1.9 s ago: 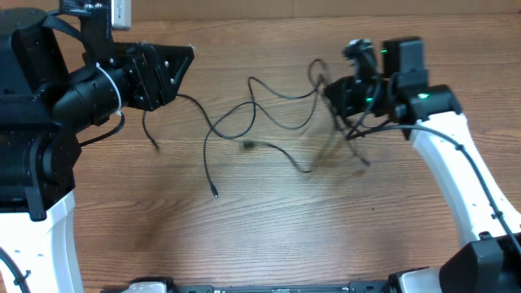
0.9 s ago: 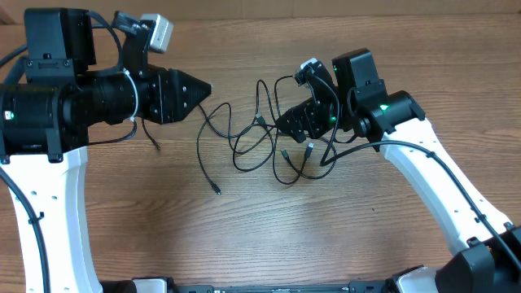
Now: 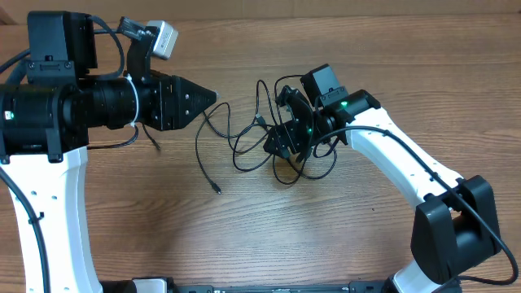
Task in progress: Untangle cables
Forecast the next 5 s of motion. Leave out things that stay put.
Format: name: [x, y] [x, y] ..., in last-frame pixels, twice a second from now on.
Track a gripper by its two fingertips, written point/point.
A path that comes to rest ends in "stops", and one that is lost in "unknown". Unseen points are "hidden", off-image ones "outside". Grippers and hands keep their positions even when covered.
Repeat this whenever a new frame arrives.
black cable with small plugs: [243, 148] [243, 148] [243, 144] [244, 127] [251, 109] [260, 96] [259, 99] [257, 105] [243, 78] [213, 70] [219, 75]
robot's left gripper: [199, 93]/[215, 97] [199, 94]/[215, 98] [199, 94]/[215, 98] [197, 92]/[215, 98] [202, 91]/[221, 104] [238, 94]/[248, 104] [243, 80]/[252, 89] [237, 71]/[237, 71] [224, 28]/[224, 28] [226, 2]/[226, 2] [226, 4]/[226, 5]
robot's right gripper: [267, 149]/[290, 139] [267, 149]/[288, 141] [270, 149]/[270, 149] [273, 107]/[273, 107] [273, 49]/[273, 49] [286, 37]/[286, 37] [267, 60]/[267, 60] [273, 81]/[273, 81] [292, 91]/[293, 91] [266, 79]/[285, 65] [247, 103]/[257, 78]

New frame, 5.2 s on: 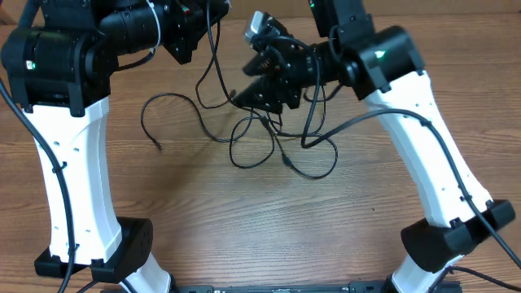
black cable with small plugs: [225, 77] [214, 75] [231, 67] [248, 73] [255, 86] [323, 79] hidden hidden hidden hidden [510, 112]
black cable with large USB plug: [278, 121] [278, 121] [278, 121] [278, 121] [278, 121] [279, 121] [287, 118] [299, 113] [304, 112] stops
robot's left gripper: [226, 8]/[226, 8] [219, 6]/[220, 6] outside outside outside outside/[271, 11] [247, 16]/[270, 26] [251, 30]/[272, 39] [259, 35]/[279, 46] [256, 42]/[278, 55] [257, 45]/[279, 57]
robot's right gripper: [235, 99]/[241, 72] [227, 96]/[228, 67] [227, 93]/[228, 64] [226, 88]/[227, 65] [232, 79]/[232, 79] [320, 42]/[320, 42] [474, 55]/[474, 55] outside outside outside outside

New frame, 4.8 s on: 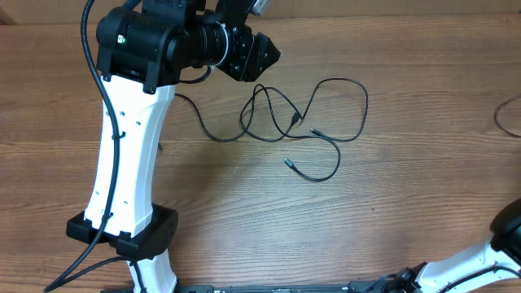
black cable with small plugs: [511, 116] [507, 105] [505, 98] stops
black cable with large USB plug: [304, 112] [304, 112] [304, 112] [304, 112] [304, 112] [303, 110] [300, 106] [290, 84] [281, 58] [302, 64] [366, 54]
robot's left gripper: [256, 43]/[278, 56] [258, 45]/[280, 58] [248, 36]/[267, 47] [214, 52]/[224, 56] [224, 64]/[235, 71] [229, 64]/[241, 72] [229, 64]/[241, 72] [232, 58]/[246, 68] [217, 54]/[234, 65] [215, 40]/[233, 54] [224, 52]/[239, 63]
robot's right gripper: outside outside [451, 90]/[480, 103] [333, 92]/[360, 85] [297, 113]/[316, 93] [289, 105]/[293, 98] [286, 106]/[286, 106] [283, 45]/[283, 45] [295, 1]/[295, 1] [288, 22]/[288, 22] outside

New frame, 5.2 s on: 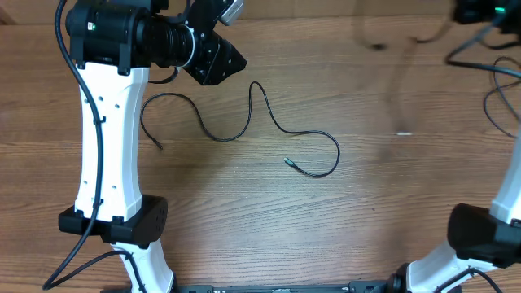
black cable with large USB plug: [391, 50] [479, 74] [498, 112] [515, 134] [514, 146] stops
robot's left gripper: [231, 53]/[246, 64] [249, 59]/[262, 71] [267, 68]/[279, 81] [275, 72]/[287, 86] [277, 78]/[287, 89] [261, 79]/[274, 97] [228, 84]/[247, 104] [193, 102]/[209, 114] [184, 121]/[206, 131] [123, 126]/[147, 126] [136, 127]/[158, 128]
robot's right gripper: outside outside outside outside outside [414, 44]/[447, 41] [298, 80]/[323, 62] [265, 95]/[291, 76] [256, 95]/[283, 77] [256, 107]/[283, 92] [250, 114]/[275, 99]

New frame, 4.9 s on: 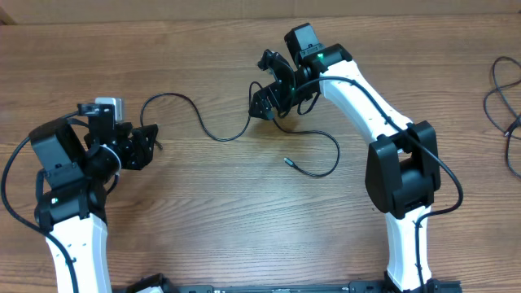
black cable with teal-silver plug: [247, 129] [246, 129] [246, 125] [246, 118] [259, 105] [345, 82] [427, 92] [500, 109] [503, 141] [501, 163] [490, 178]
robot's left gripper: [134, 126]/[156, 127] [137, 132]/[171, 133] [131, 136]/[172, 133] stops
robot's right gripper: [252, 113]/[276, 98] [248, 113]/[260, 104] [256, 109]/[256, 109] [263, 89]/[263, 89] [275, 66]/[275, 66] outside outside outside outside outside outside

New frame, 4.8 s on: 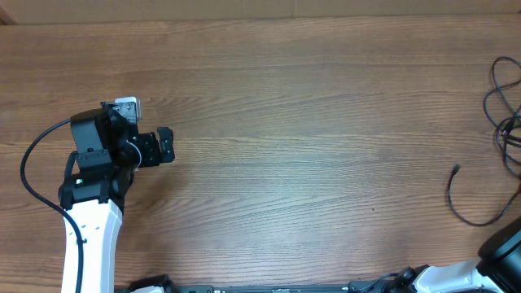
robot's right gripper: outside outside [412, 60]/[456, 58] [357, 65]/[402, 49] [368, 115]/[423, 84] [349, 165]/[399, 126] [382, 139]/[436, 127] [391, 146]/[435, 146] [388, 148]/[433, 149] [382, 155]/[425, 156] [379, 161]/[421, 163]

